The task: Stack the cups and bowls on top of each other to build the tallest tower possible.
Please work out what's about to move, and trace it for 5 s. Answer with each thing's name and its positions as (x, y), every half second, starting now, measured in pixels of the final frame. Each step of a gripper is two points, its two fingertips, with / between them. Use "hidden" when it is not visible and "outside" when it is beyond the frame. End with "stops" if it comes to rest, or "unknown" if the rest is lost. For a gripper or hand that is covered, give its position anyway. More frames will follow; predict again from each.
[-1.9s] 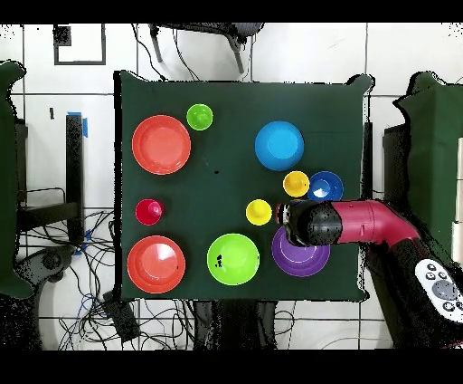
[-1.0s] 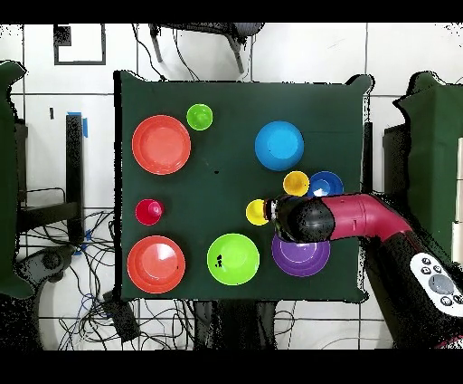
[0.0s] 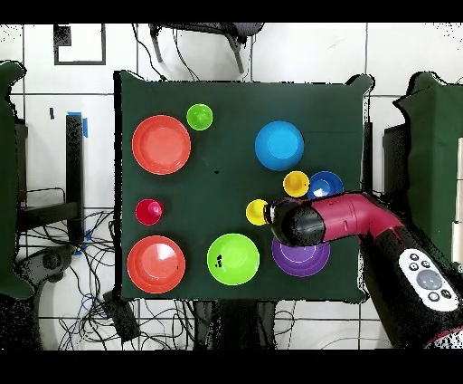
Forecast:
light yellow cup: (258, 212) (258, 212) (259, 211) (260, 208) (263, 204) (264, 204) (266, 202) (273, 197) (285, 191) (281, 180) (291, 163)
gripper: (275, 209)/(289, 207) (267, 209)/(280, 205) (262, 204)/(274, 200) (264, 202)/(277, 198) (273, 201)/(282, 198) (275, 199)/(275, 199) (275, 199)/(275, 199) (286, 195)/(286, 195) (299, 189)/(299, 189) (294, 179)/(294, 179) (307, 159)/(307, 159)

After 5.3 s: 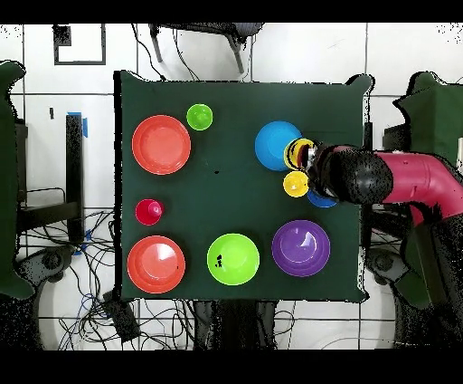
light yellow cup: (300, 154) (299, 145) (296, 144) (293, 147) (290, 152) (289, 152) (289, 149) (291, 143) (289, 134) (287, 128) (287, 128)
gripper: (314, 151)/(314, 151) (315, 140)/(315, 140) (306, 142)/(306, 142) (306, 143)/(306, 143) (301, 151)/(301, 151) (297, 152)/(297, 152) (298, 151)/(298, 151) (302, 146)/(302, 146) (299, 132)/(299, 132) (298, 127)/(298, 127) (297, 127)/(297, 127)

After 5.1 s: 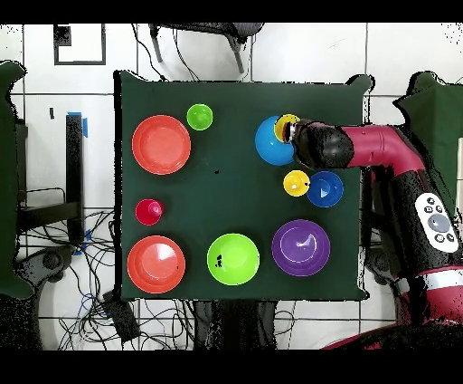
light yellow cup: (287, 128) (287, 129) (287, 133) (286, 138) hidden hidden (370, 116) (370, 116) hidden (359, 95) (350, 70)
gripper: (297, 127)/(297, 127) (295, 130)/(299, 130) (293, 132)/(307, 133) (295, 138)/(309, 139) (298, 146)/(313, 146) (307, 142)/(324, 142) (306, 142)/(322, 142) (288, 144)/(304, 144) (272, 154)/(286, 154) (272, 164)/(286, 164) (275, 171)/(290, 170)

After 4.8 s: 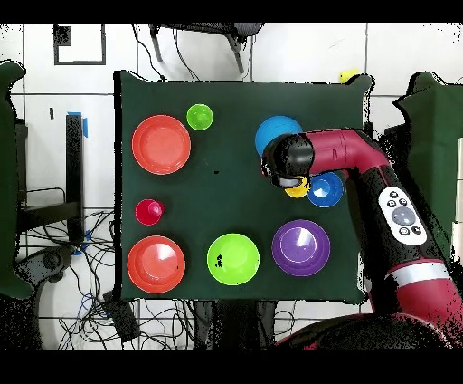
light yellow cup: (349, 76) (351, 64) (351, 53) (348, 42) (344, 32) (339, 27) (337, 26) (337, 26) (340, 28) (344, 31) (348, 38)
golden yellow cup: (297, 185) (297, 185) (295, 185) hidden hidden (290, 197) (297, 195) (306, 193) (318, 181) (322, 158) (316, 137)
gripper: (273, 169)/(287, 168) (278, 173)/(292, 172) (278, 175)/(292, 174) (272, 189)/(285, 188) (269, 198)/(282, 197) (278, 197)/(280, 196) (284, 198)/(284, 198) (291, 198)/(291, 198) (308, 187)/(308, 187) (311, 158)/(311, 158) (304, 130)/(304, 130)

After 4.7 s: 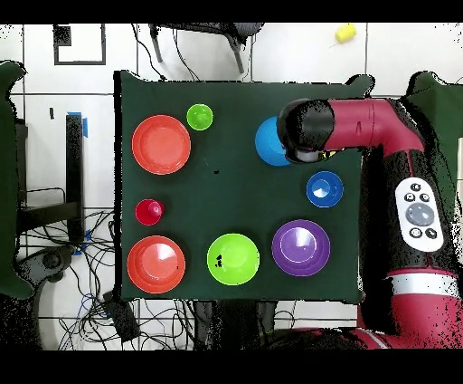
light yellow cup: (346, 33) (349, 41) (351, 46) (350, 45) (348, 38) (346, 33) (344, 30) (347, 33) (349, 39) stops
golden yellow cup: (323, 146) (311, 131) (299, 125) (293, 125) (290, 123) (286, 124) (285, 130) (287, 134) (289, 138) (288, 143) (289, 142)
gripper: (309, 143)/(309, 143) (297, 124)/(297, 124) (281, 123)/(281, 123) (278, 124)/(278, 124) (277, 121)/(277, 121) (271, 120)/(271, 120) (271, 130)/(271, 130) (273, 133)/(273, 133) (276, 138)/(276, 138) (276, 143)/(276, 143) (277, 142)/(277, 142)

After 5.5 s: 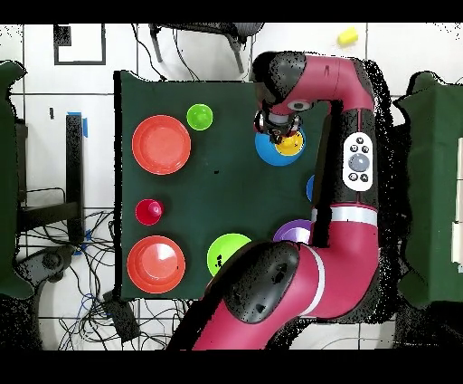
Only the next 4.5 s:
golden yellow cup: (289, 141) (290, 139) (290, 130) (292, 132) (292, 132) (292, 132) hidden (292, 132) stops
gripper: (277, 141)/(277, 141) (277, 138)/(277, 138) (273, 137)/(281, 139) (270, 137)/(285, 139) (271, 135)/(285, 137) (274, 126)/(290, 128) (277, 118)/(294, 120) (266, 139)/(281, 140) (247, 173)/(262, 173) (247, 176)/(262, 176)

